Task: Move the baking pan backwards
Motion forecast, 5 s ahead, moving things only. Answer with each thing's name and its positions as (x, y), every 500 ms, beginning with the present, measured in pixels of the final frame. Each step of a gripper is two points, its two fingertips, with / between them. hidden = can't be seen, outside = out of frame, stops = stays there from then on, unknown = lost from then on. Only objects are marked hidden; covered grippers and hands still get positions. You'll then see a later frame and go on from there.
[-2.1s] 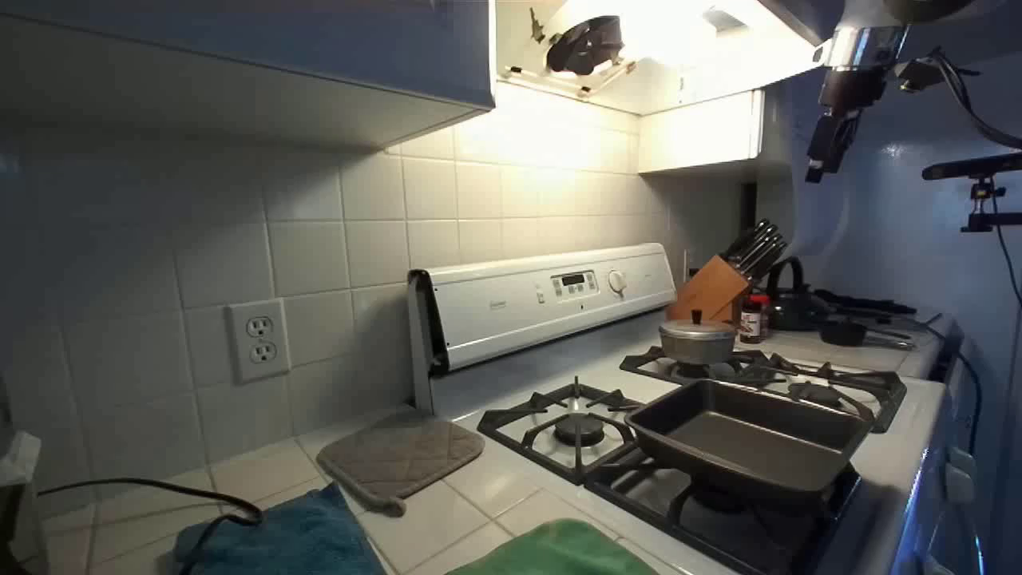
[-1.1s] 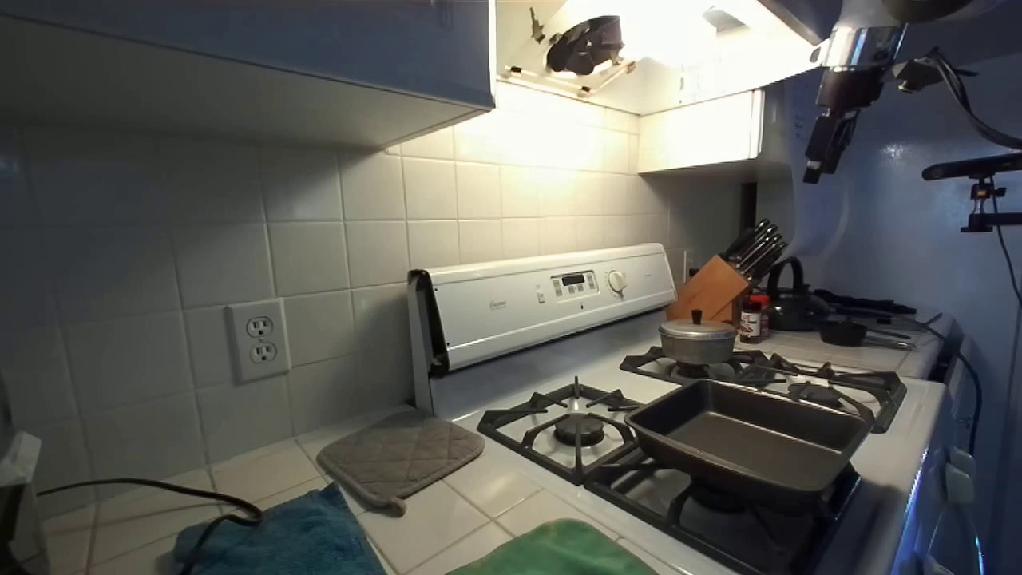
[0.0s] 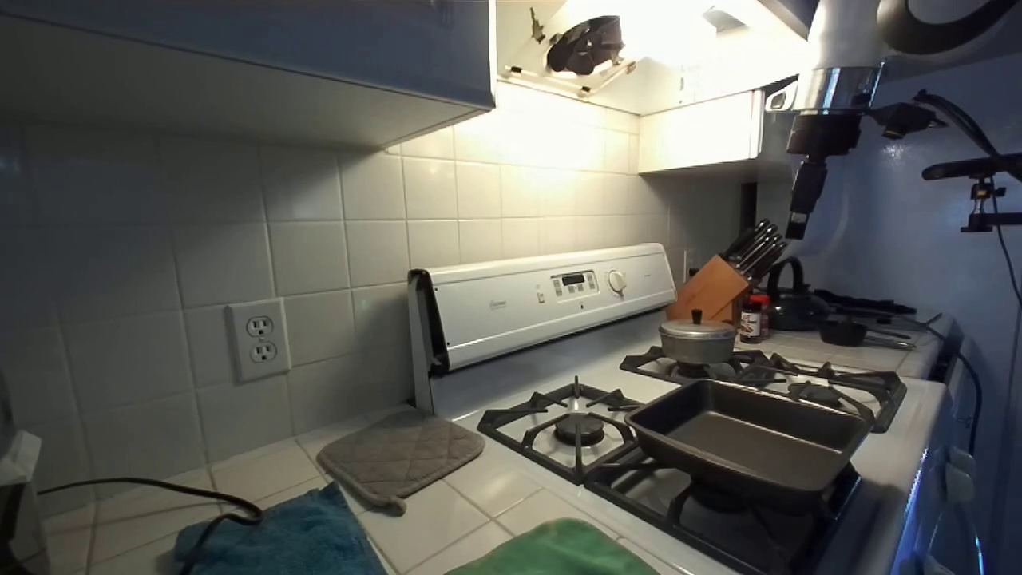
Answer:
dark metal baking pan: (749, 438) (749, 438) (749, 438) (749, 438) (749, 438) (749, 438) (750, 438) (751, 437) (752, 437) (762, 439) (784, 446)
gripper: (797, 228)/(793, 238) (794, 238)/(792, 248) (789, 293)/(793, 304) (793, 332)/(795, 346) (788, 367)/(791, 386) (785, 386)/(789, 407) (785, 393)/(788, 414) (785, 400)/(788, 415) (786, 402)/(788, 414) stops

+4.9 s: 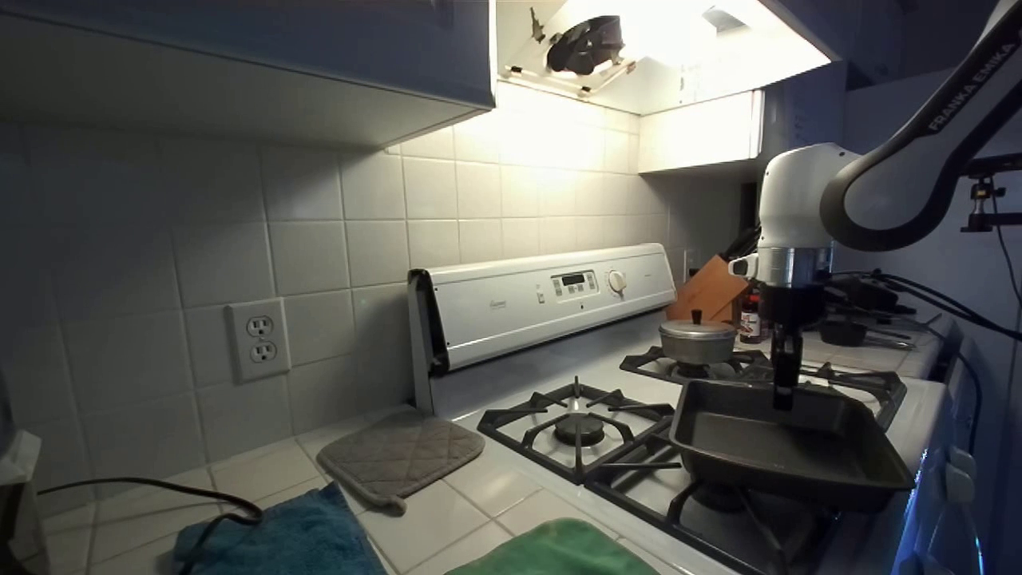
dark metal baking pan: (784, 446) (783, 445) (766, 431) (734, 419) (698, 409) (661, 402) (629, 397) (610, 396) (598, 395) (585, 395) (581, 395)
gripper: (782, 402)/(782, 409) (781, 402)/(782, 408) (776, 394)/(776, 399) (759, 385)/(757, 390) (728, 380)/(724, 384) (697, 376)/(691, 381) (672, 374)/(666, 377) (654, 373)/(647, 376) (641, 372)/(633, 376) (632, 374)/(624, 377) (630, 375)/(621, 378)

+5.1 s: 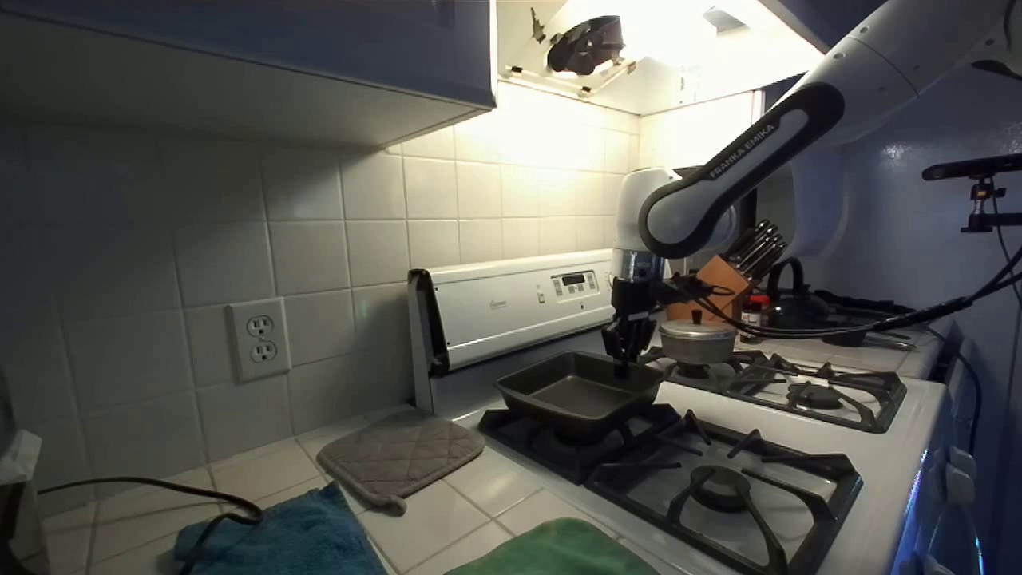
gripper: (630, 374)/(621, 378) (638, 384)/(623, 391) (640, 371)/(613, 382) (639, 338)/(613, 348) (692, 310)/(669, 321) (740, 296)/(731, 310) (774, 287)/(752, 298) (790, 284)/(757, 291) (787, 283)/(749, 289) (784, 296)/(741, 298) (782, 298)/(739, 298)

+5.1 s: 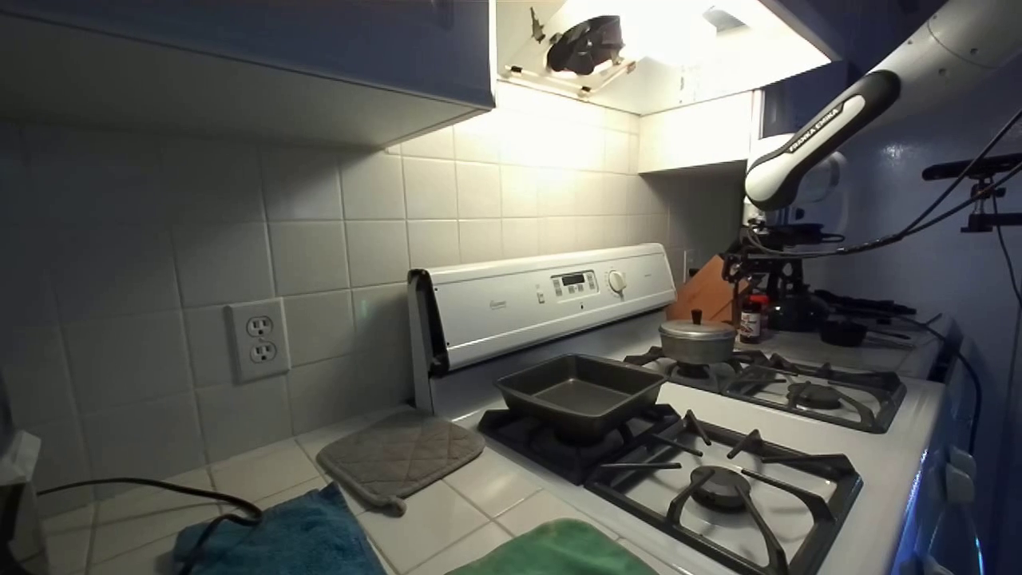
gripper: (781, 298)/(738, 298) (771, 311)/(729, 307) (759, 322)/(720, 314) (745, 333)/(707, 323) (733, 341)/(697, 329) (726, 344)/(692, 333) (719, 346)/(693, 337) (715, 346)/(696, 339) stops

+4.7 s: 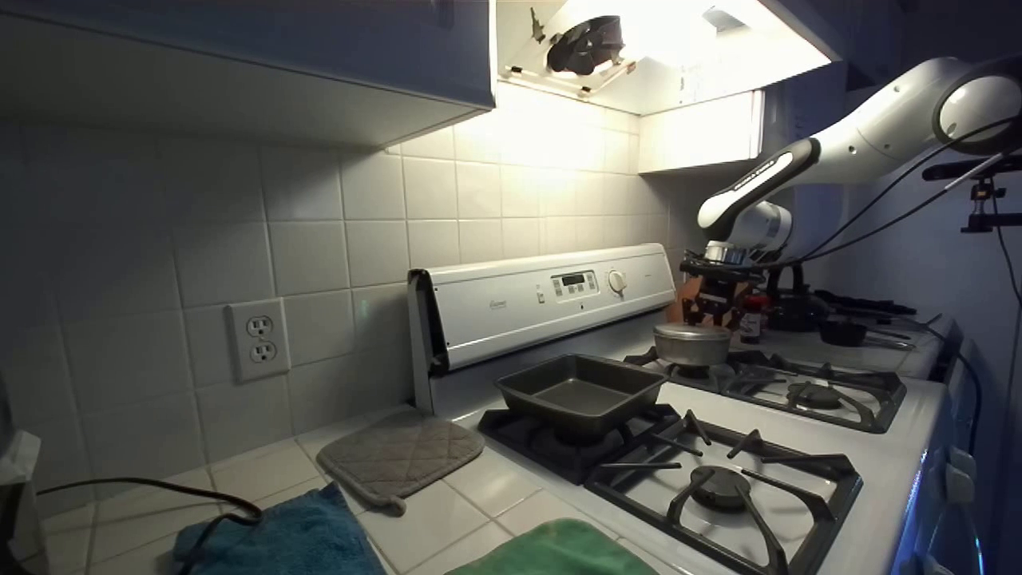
small silver pot with lid: (691, 343) (691, 345) (691, 350) (692, 350) (695, 355) (696, 356) (698, 358) (695, 361) (693, 364) stops

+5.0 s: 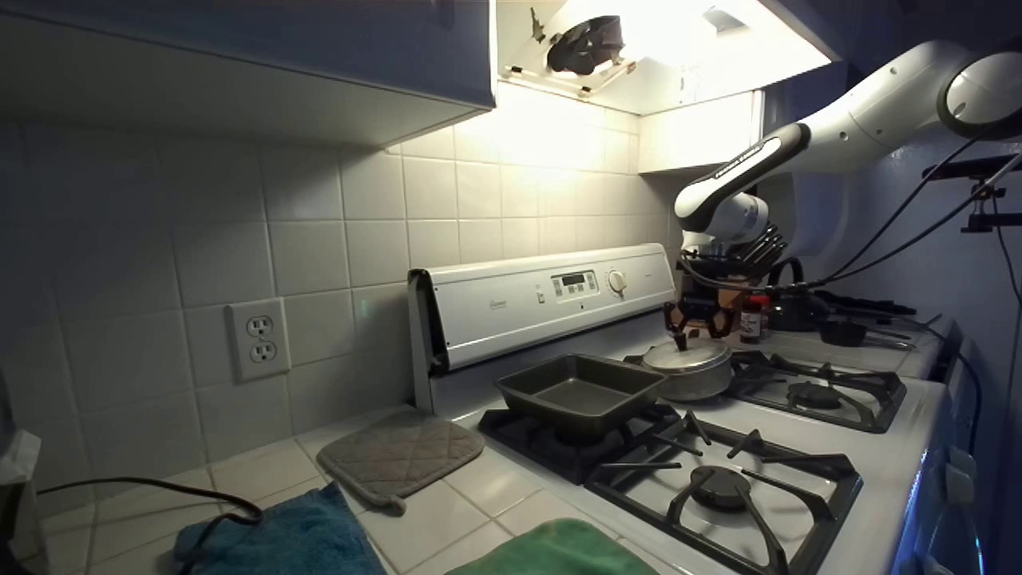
small silver pot with lid: (688, 367) (690, 369) (690, 369) (690, 369) (690, 369) (690, 370) (690, 371) (690, 372) (691, 373) (703, 375) (714, 374)
gripper: (713, 357)/(683, 354) (719, 359)/(693, 357) (738, 357)/(692, 355) (737, 355)/(692, 354) (724, 359)/(691, 358) (727, 358)/(686, 357) (724, 364)/(687, 362) (713, 366)/(695, 365) (712, 367)/(694, 366) (720, 368)/(701, 367) (728, 368)/(709, 367)

